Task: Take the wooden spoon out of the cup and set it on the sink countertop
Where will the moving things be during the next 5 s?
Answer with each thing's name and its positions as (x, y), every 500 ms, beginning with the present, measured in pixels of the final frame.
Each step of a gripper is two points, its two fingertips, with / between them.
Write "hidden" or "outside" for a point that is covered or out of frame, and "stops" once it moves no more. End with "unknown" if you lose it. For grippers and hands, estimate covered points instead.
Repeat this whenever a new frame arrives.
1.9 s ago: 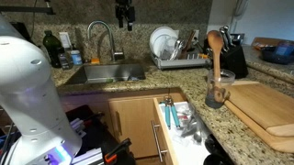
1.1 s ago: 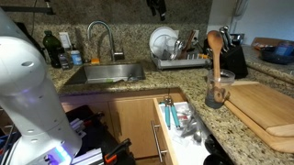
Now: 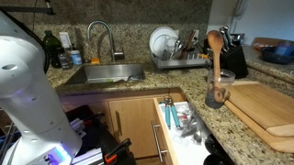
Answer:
wooden spoon: (216, 64) (216, 64) (216, 64) (216, 64) (216, 64) (216, 64) (216, 64) (217, 64) (219, 63) (216, 59) (213, 42)
clear plastic cup: (219, 88) (219, 88) (219, 88) (219, 88) (219, 88) (219, 88) (219, 88) (219, 88) (217, 88) (208, 84) (199, 80)
black robot gripper: outside (206, 13)/(220, 6) (197, 25)/(213, 19) (209, 34)/(227, 24) (196, 41)/(213, 34) (201, 40)/(217, 33) (205, 39)/(221, 33) (209, 38)/(224, 33) (216, 38)/(219, 36) (220, 30)/(223, 28) (225, 11)/(228, 10)

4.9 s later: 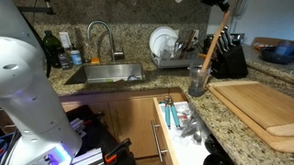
wooden spoon: (213, 44) (211, 26) (196, 26) (191, 42) (175, 56) (167, 63) (172, 65) (177, 68) (157, 67) (150, 65) (154, 69)
black robot gripper: (225, 11)/(228, 10) outside (203, 0)/(206, 0) (199, 21)/(202, 22) (187, 38)/(189, 39) (180, 46)/(182, 47) (184, 47)/(186, 48) (186, 49)/(189, 50) (171, 51)/(172, 52) (165, 51)/(167, 52) (171, 56)/(172, 58)

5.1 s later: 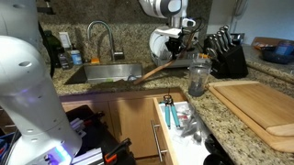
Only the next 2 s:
wooden spoon: (155, 71) (157, 72) (163, 96) (157, 102) (157, 102)
black robot gripper: (173, 59)/(175, 60) (174, 60)/(176, 61) (177, 66)/(181, 71) (177, 67)/(182, 72) (170, 67)/(174, 72)

